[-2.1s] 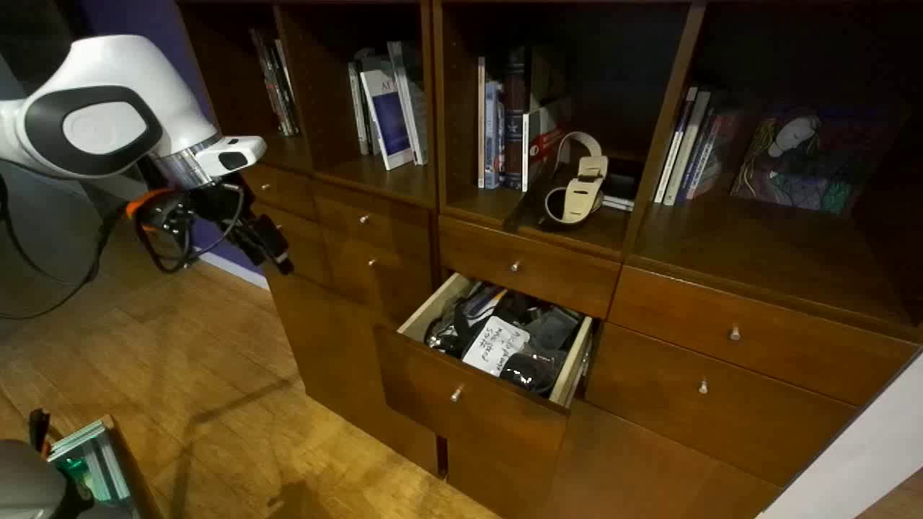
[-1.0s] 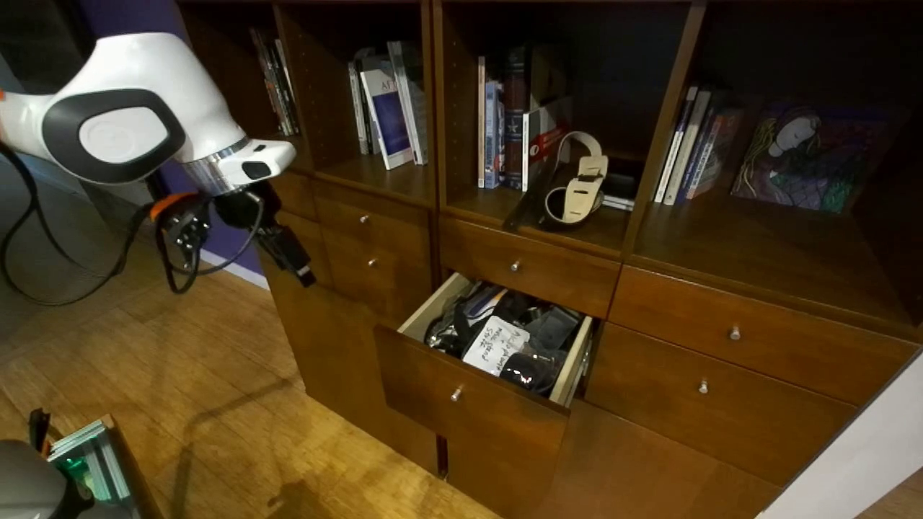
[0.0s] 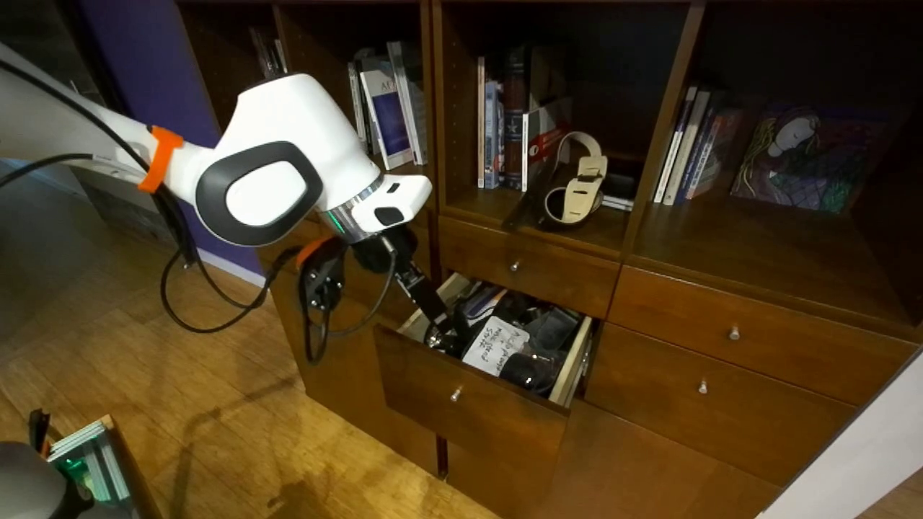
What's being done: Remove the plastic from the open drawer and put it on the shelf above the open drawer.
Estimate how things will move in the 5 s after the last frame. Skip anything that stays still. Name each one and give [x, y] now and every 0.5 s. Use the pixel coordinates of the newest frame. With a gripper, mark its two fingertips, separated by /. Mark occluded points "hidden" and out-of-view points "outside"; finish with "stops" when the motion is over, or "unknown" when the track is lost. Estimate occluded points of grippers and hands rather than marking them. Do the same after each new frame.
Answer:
gripper: [448, 327]/[428, 302] [469, 338]/[448, 309] [508, 346]/[487, 315] [530, 358]/[516, 335] [537, 364]/[523, 342] [531, 368]/[518, 348] [526, 372]/[514, 355] [519, 374]/[511, 361] [513, 364]/[513, 364] [519, 341]/[519, 340] [524, 297]/[524, 297]

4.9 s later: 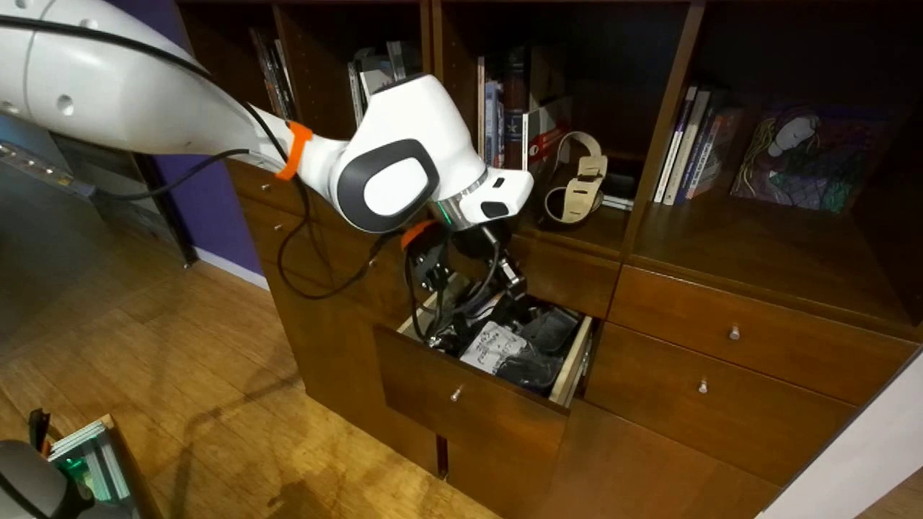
gripper: [523, 305]/[523, 305] [520, 266]/[520, 266] [505, 315]/[497, 301] [522, 342]/[502, 314] [545, 363]/[532, 342] [546, 380]/[534, 360] [543, 382]/[535, 367] [542, 391]/[536, 375] [537, 389]/[535, 382] [534, 387]/[534, 386] [547, 350]/[547, 350]

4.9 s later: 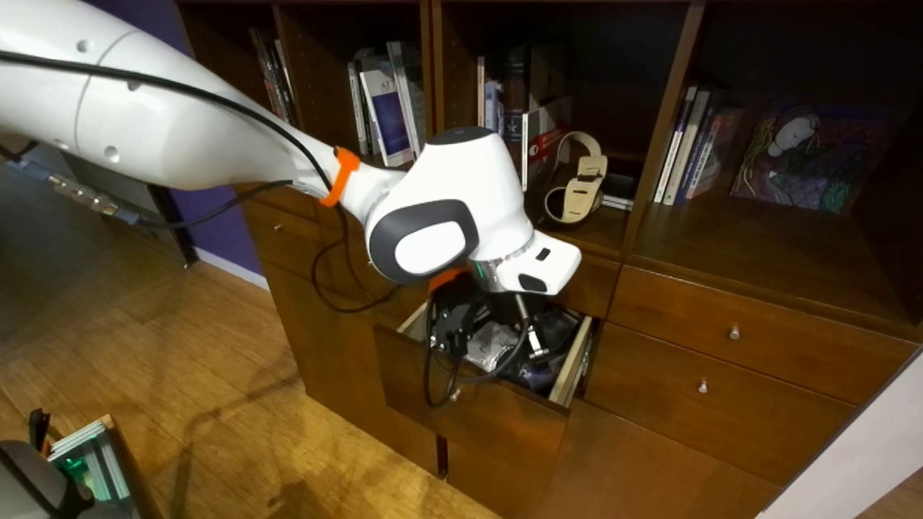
clear plastic bag with dark items: [532, 368] [554, 337] [559, 269] [513, 198] [512, 201] [505, 185] [497, 165] [490, 147] [502, 145] [509, 148] [515, 154]
gripper: [542, 368]/[542, 367] [560, 292]/[560, 292] [555, 215]/[555, 214] [510, 133]/[510, 132] [506, 136]/[505, 136] [474, 111]/[474, 111] [466, 82]/[466, 82] [490, 91]/[490, 90] [501, 93]/[501, 92] [504, 91]/[504, 91] [513, 109]/[513, 108]

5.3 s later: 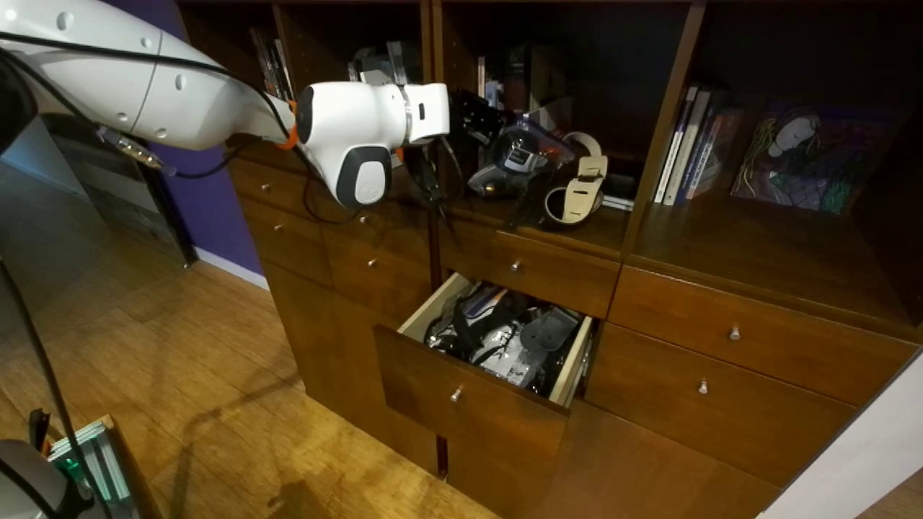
clear plastic bag with dark items: [519, 157] [518, 168] [518, 179] [519, 189] stops
gripper: [510, 117]/[510, 116] [519, 135]/[519, 134] [516, 151]/[515, 151] [526, 161]/[526, 160] [524, 165]/[508, 156] [530, 173]/[502, 156] [495, 202]/[472, 181] [466, 198]/[439, 178] [415, 182]/[383, 163] [373, 171]/[340, 155] [351, 168]/[318, 152]

